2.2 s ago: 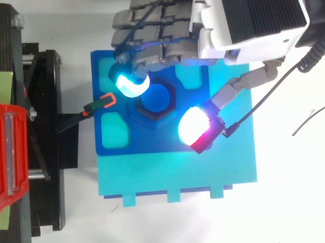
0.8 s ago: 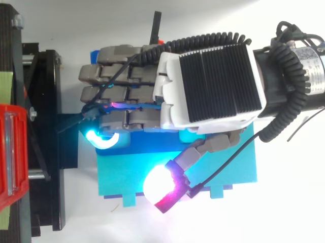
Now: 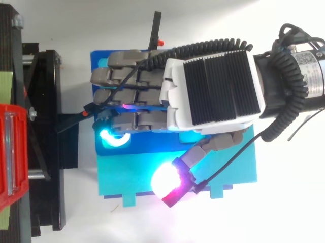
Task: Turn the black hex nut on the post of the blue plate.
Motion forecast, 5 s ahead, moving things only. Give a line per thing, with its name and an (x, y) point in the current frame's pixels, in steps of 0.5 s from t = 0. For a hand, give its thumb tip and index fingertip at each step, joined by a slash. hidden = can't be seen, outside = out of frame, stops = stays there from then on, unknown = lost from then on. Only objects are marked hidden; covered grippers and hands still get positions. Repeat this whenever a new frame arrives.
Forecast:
five-fingered robot hand: (160, 185)/(116, 139) (163, 181)/(118, 135) (166, 176)/(120, 131) (169, 169)/(123, 125) (171, 163)/(123, 120) (173, 156)/(124, 114) (175, 152)/(125, 110) (178, 145)/(126, 103) (182, 137)/(127, 96) (186, 131)/(130, 91) (177, 148)/(120, 104)

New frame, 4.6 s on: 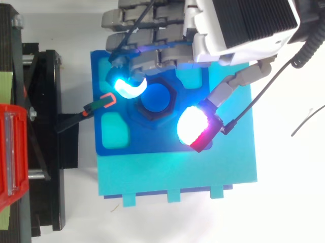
five-fingered robot hand: (187, 130)/(131, 90) (175, 152)/(117, 108) (172, 159)/(117, 114) (169, 166)/(118, 121) (166, 173)/(118, 127) (167, 166)/(120, 121) (170, 162)/(123, 119) (171, 155)/(124, 112) (173, 149)/(125, 110) (175, 142)/(125, 107) (176, 136)/(126, 105)

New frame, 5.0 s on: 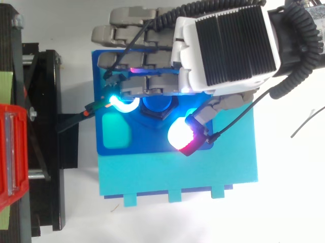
five-fingered robot hand: (176, 136)/(126, 105) (173, 130)/(126, 105) (173, 126)/(126, 105) (175, 128)/(126, 105) (182, 142)/(130, 107) (193, 161)/(137, 110) (284, 175)/(210, 111) (324, 184)/(247, 124) (324, 188)/(249, 134) (324, 188)/(246, 134) (324, 188)/(244, 132)

